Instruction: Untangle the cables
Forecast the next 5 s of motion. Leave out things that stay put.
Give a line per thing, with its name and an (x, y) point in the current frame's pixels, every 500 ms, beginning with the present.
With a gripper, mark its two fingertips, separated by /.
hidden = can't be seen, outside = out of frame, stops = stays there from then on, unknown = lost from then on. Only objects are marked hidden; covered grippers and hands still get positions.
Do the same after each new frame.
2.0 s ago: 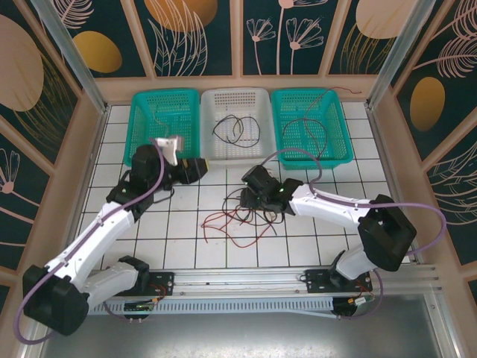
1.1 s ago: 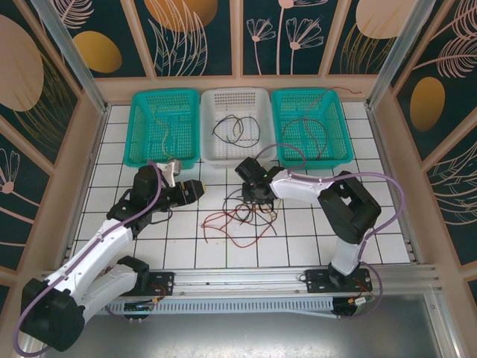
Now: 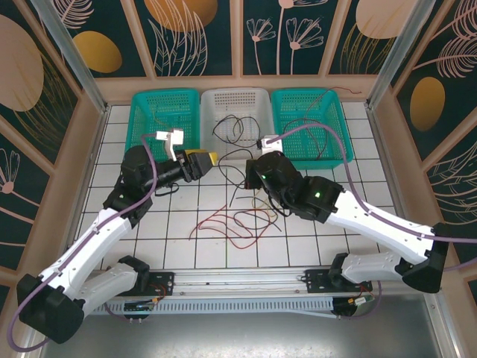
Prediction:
black cable: (237, 171) (235, 172) (233, 172) (227, 149) (218, 144) (209, 139) (202, 135) (208, 137) (203, 118) (221, 121) (229, 126)
robot's left gripper: (207, 152)/(216, 154) (213, 156)/(223, 160) (221, 156)/(223, 158) (216, 147)/(216, 147) (183, 132)/(182, 132) (176, 132)/(176, 132) (177, 134)/(177, 134) (175, 103)/(175, 103) (198, 96)/(199, 96) (219, 84)/(223, 83) (213, 106)/(230, 102)
robot's right gripper: (250, 162)/(250, 162) (246, 160)/(246, 160) (244, 161)/(244, 161) (269, 145)/(285, 148) (235, 171)/(248, 172) (200, 151)/(209, 152) (194, 147)/(196, 147) (223, 166)/(223, 166) (250, 176)/(265, 178) (290, 180)/(306, 185) (282, 187)/(299, 191)

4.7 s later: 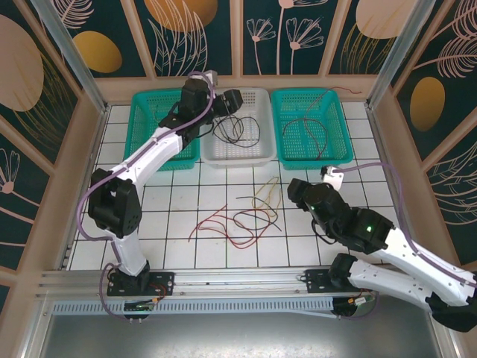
red cable: (224, 226) (224, 226) (224, 226) (224, 226) (224, 226) (224, 226) (223, 222) (222, 218) (228, 205) (238, 186) (248, 167)
black cable: (256, 216) (256, 216) (256, 216) (256, 216) (256, 216) (256, 216) (257, 214) (257, 212) (254, 208) (249, 204) (244, 200)
robot's left gripper: (222, 99)/(238, 95) (201, 117)/(217, 116) (186, 195)/(200, 193) (189, 197)/(201, 192) (189, 195)/(201, 191) (188, 194)/(200, 190) (180, 195)/(192, 190) (182, 192)/(194, 188) (201, 179)/(210, 175) (220, 153)/(226, 154) (241, 156)/(246, 161)
robot's right gripper: (294, 182)/(310, 187) (270, 193)/(286, 197) (226, 208)/(240, 207) (215, 212)/(228, 209) (230, 209)/(241, 208) (224, 214)/(234, 212) (219, 217)/(228, 214) (230, 205)/(230, 205) (237, 158)/(237, 158) (249, 131)/(249, 131) (248, 119)/(248, 119)

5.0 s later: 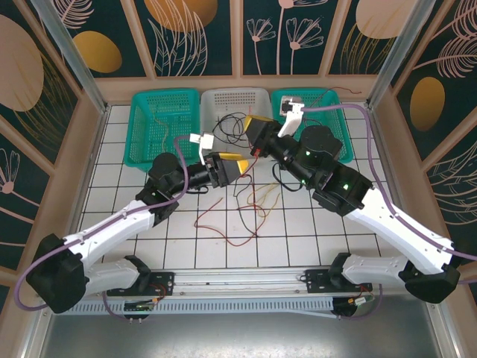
red cable: (248, 167) (250, 161) (251, 154) (245, 156) (238, 158) (235, 158) (229, 155) (224, 152) (224, 149) (248, 132) (296, 117)
black cable: (244, 200) (240, 201) (236, 201) (240, 205) (245, 210) (250, 213) (253, 215) stops
robot's left gripper: (241, 156)/(247, 162) (252, 162)/(254, 164) (249, 163)/(249, 164) (241, 152)/(241, 152) (239, 137)/(239, 137) (236, 135)/(236, 135) (233, 133)/(233, 133) (233, 133)/(233, 133) (234, 134)/(234, 134) (221, 131)/(235, 124) (200, 164)/(218, 160)
robot's right gripper: (248, 119)/(248, 119) (247, 114)/(247, 114) (279, 116)/(279, 116) (261, 135)/(275, 138) (228, 171)/(242, 168) (243, 163)/(261, 159) (235, 168)/(251, 165) (231, 154)/(236, 153) (230, 155)/(231, 155) (256, 141)/(256, 141) (322, 105)/(322, 105)

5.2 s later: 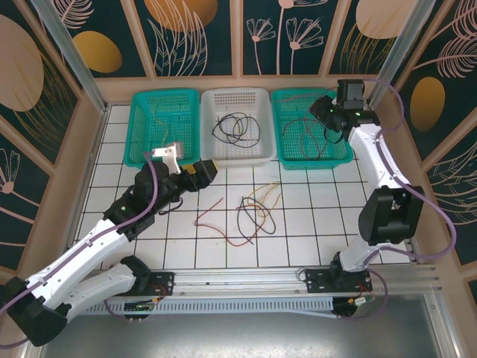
black cable: (256, 217) (256, 217) (256, 217) (256, 217) (256, 217) (257, 217) (257, 217) (257, 217) (255, 210) (251, 192) (248, 172)
robot's left gripper: (196, 166)/(214, 162) (196, 179)/(215, 175) (194, 192)/(213, 188) (192, 197)/(209, 192) (191, 200)/(207, 194) (191, 193)/(206, 188) (196, 186)/(208, 182) (199, 182)/(210, 179) (199, 182)/(209, 178) (200, 181)/(209, 178) (217, 174)/(227, 172)
robot's right gripper: (315, 108)/(322, 114) (293, 130)/(307, 137) (256, 190)/(269, 192) (256, 200)/(269, 201) (260, 204)/(269, 204) (265, 204)/(265, 205) (260, 189)/(260, 189) (261, 196)/(273, 197) (265, 208)/(273, 208) (266, 197)/(267, 197) (263, 170)/(263, 170)

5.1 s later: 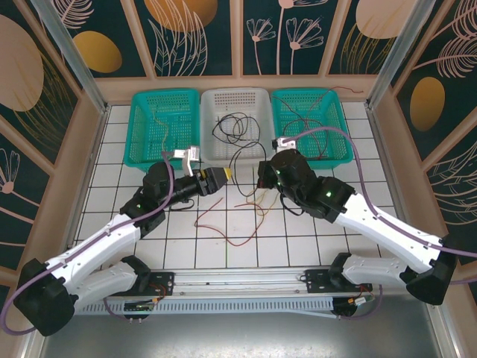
black cable: (247, 168) (241, 155) (236, 155) (231, 162) (232, 159) (234, 157) (230, 155) (227, 145) (231, 141) (235, 137) (236, 135)
robot's left gripper: (221, 172)/(230, 171) (225, 169)/(234, 169) (211, 144)/(225, 147) (217, 147)/(225, 150) (220, 136)/(220, 136) (218, 131)/(218, 131) (211, 108)/(212, 108) (227, 94)/(227, 94) (222, 43)/(223, 43) (222, 88)/(239, 83) (196, 105)/(213, 101)
robot's right gripper: (262, 165)/(262, 165) (254, 151)/(254, 151) (249, 151)/(249, 151) (242, 160)/(242, 160) (242, 164)/(258, 163) (258, 167)/(261, 168) (249, 178)/(249, 178) (229, 182)/(236, 180) (286, 163)/(303, 167) (292, 172)/(309, 176) (283, 172)/(301, 175)

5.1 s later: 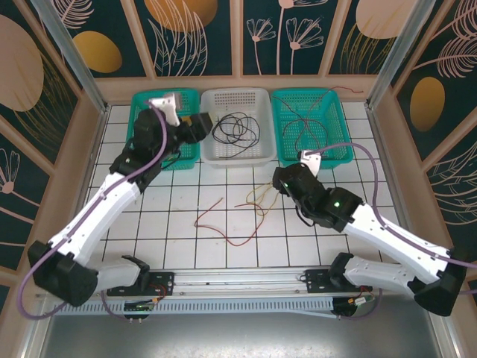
red cable: (230, 222) (230, 222) (230, 222) (230, 222) (230, 222) (232, 222) (228, 204) (223, 175) (226, 166) stops
robot's left gripper: (192, 118)/(209, 115) (189, 195)/(201, 192) (194, 219)/(206, 215) (194, 222)/(206, 217) (195, 223)/(204, 219) (195, 229)/(207, 224) (210, 209)/(210, 209) (209, 158)/(209, 158) (208, 150)/(208, 150) (213, 156)/(213, 156) (218, 164)/(218, 164)
robot's right gripper: (280, 171)/(298, 175) (254, 189)/(268, 191) (260, 182)/(274, 185) (267, 185)/(279, 189) (262, 187)/(273, 190) (255, 186)/(266, 189) (256, 184)/(268, 186) (251, 158)/(264, 162) (222, 142)/(233, 148) (207, 130)/(215, 139) (205, 127)/(207, 129)

